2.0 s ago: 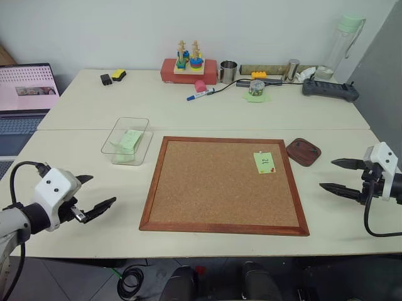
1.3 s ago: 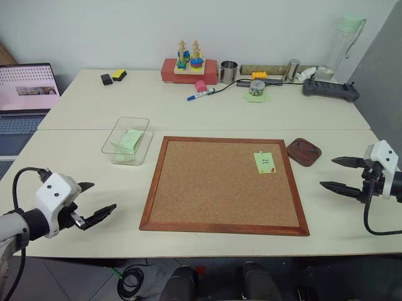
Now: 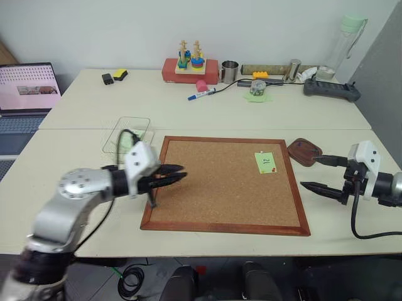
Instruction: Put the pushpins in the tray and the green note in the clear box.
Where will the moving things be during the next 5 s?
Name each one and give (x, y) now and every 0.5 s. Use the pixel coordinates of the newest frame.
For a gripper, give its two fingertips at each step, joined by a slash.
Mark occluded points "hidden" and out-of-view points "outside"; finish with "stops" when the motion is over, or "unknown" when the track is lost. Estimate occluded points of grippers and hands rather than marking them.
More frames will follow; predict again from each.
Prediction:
left gripper: (184, 167)/(187, 174) (221, 177)/(222, 178) stops
right gripper: (312, 159)/(300, 183) (275, 144)/(263, 164) (267, 146)/(258, 159) (259, 150)/(256, 154) (259, 144)/(258, 146) (268, 137)/(267, 140) (287, 144)/(285, 147) (308, 139)/(296, 149) (276, 159)/(268, 172) (271, 163)/(267, 172) (269, 166)/(268, 168)

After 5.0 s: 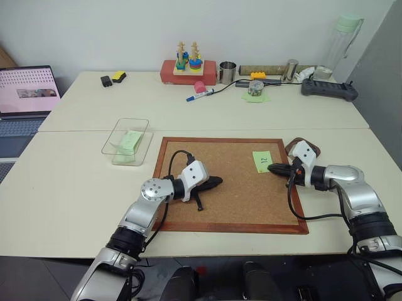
green paper note: (264, 163) (262, 160) (262, 161) (262, 161) (262, 161) (262, 161) (261, 161) (258, 150) (251, 149) (241, 149) (238, 147)
yellow pushpin: (262, 171) (262, 171) (262, 171) (262, 171) (262, 171) (262, 171) (261, 170) (257, 159) (251, 161) (244, 164) (241, 164)
left gripper: (222, 179)/(223, 181) (222, 179)/(223, 181) (222, 179)/(223, 181) (222, 179)/(223, 181) (221, 179)/(223, 181) (221, 179)/(222, 181) (220, 179)/(222, 181) (218, 179)/(219, 181) (215, 151)/(226, 154) (242, 148)/(251, 147) (245, 146)/(247, 147)
right gripper: (269, 166)/(268, 168) (274, 157)/(273, 159) (298, 145)/(296, 146) (304, 143)/(300, 147) (288, 143)/(279, 154) (261, 163)/(256, 173) (261, 167)/(258, 172) (256, 158)/(254, 162) (251, 158)/(249, 162) (243, 162)/(242, 166) (241, 161)/(239, 166)

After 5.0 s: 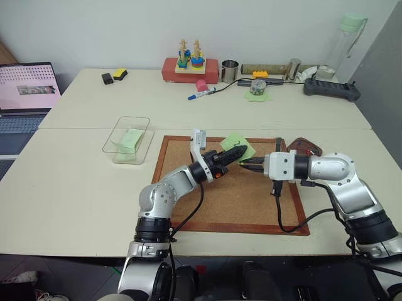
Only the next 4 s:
green paper note: (238, 147) (236, 144) (233, 143) (227, 139) (221, 138) (183, 129) (117, 114) (131, 137) (132, 139)
yellow pushpin: (241, 164) (239, 161) (278, 136) hidden hidden (305, 152) hidden hidden hidden
left gripper: (245, 146)/(247, 147) (242, 147)/(244, 147) (239, 145)/(241, 145) (234, 140)/(235, 140) (227, 139)/(229, 139) (189, 131)/(191, 131) (120, 117)/(122, 117) (119, 122)/(129, 123) (114, 125)/(136, 129)
right gripper: (241, 161)/(239, 166) (238, 159)/(237, 163) (277, 134)/(276, 137) (306, 148)/(303, 152) (302, 145)/(293, 155) (273, 127)/(263, 148) (246, 127)/(239, 150) (242, 127)/(236, 153) (258, 127)/(251, 152)

